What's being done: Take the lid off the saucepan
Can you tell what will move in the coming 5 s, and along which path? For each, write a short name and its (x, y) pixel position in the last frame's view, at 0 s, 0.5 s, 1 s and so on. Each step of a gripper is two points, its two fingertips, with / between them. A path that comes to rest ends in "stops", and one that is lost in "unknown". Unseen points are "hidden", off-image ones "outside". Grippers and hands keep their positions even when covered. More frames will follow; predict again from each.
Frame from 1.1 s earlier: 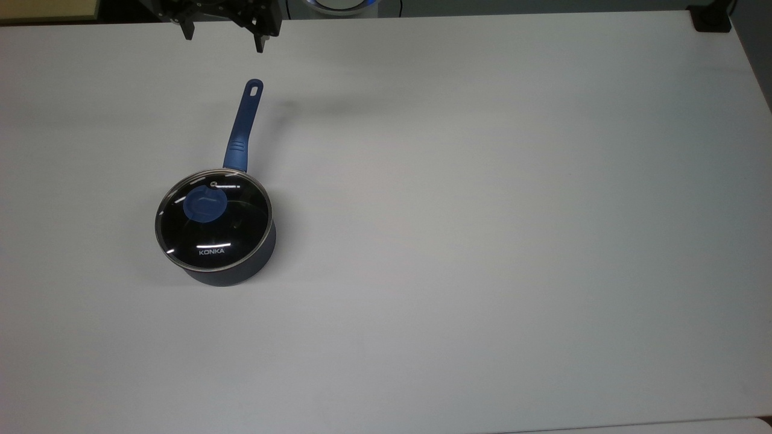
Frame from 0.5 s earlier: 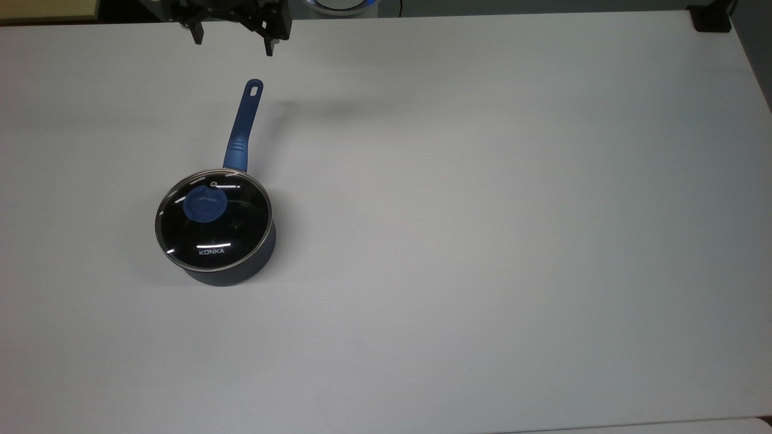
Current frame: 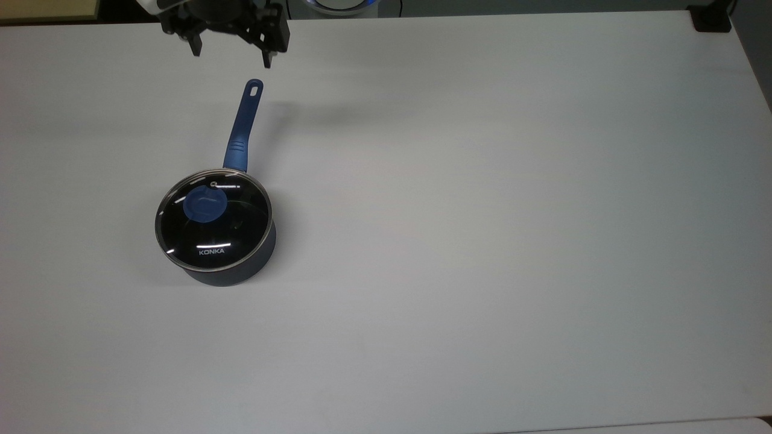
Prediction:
glass lid with blue knob: (212, 218) (212, 218) (212, 218) (212, 218) (212, 218) (212, 218) (213, 218) (214, 220) (206, 217) (235, 202) (318, 193)
gripper: (202, 55)/(265, 65) (200, 81)/(263, 91) (191, 136)/(251, 146) (165, 170)/(223, 182) (167, 200)/(224, 212) (180, 205)/(238, 216) (186, 210)/(238, 220) (191, 214)/(230, 221) (180, 211)/(220, 218) (207, 194)/(250, 199) (297, 184)/(340, 185)

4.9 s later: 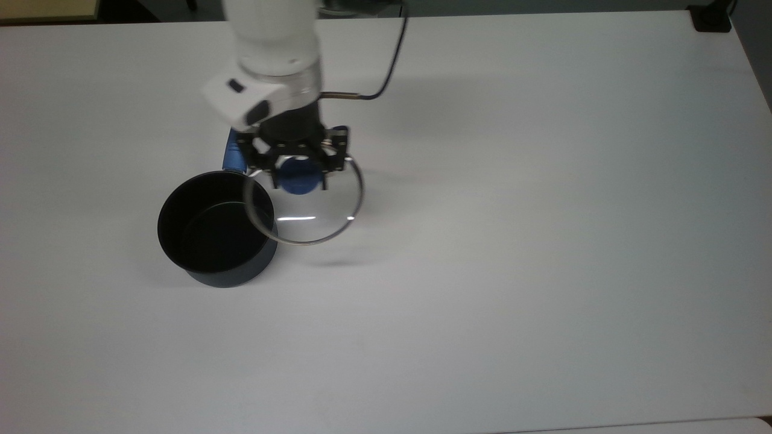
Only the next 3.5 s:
glass lid with blue knob: (303, 193) (357, 193) (391, 201) (396, 214) (397, 221) stops
gripper: (278, 186)/(321, 187) (338, 184)/(380, 184) (375, 198)/(414, 200) (382, 213)/(420, 216) (382, 219)/(418, 222) (381, 221)/(418, 223) (372, 219)/(425, 223) (341, 150)/(399, 157)

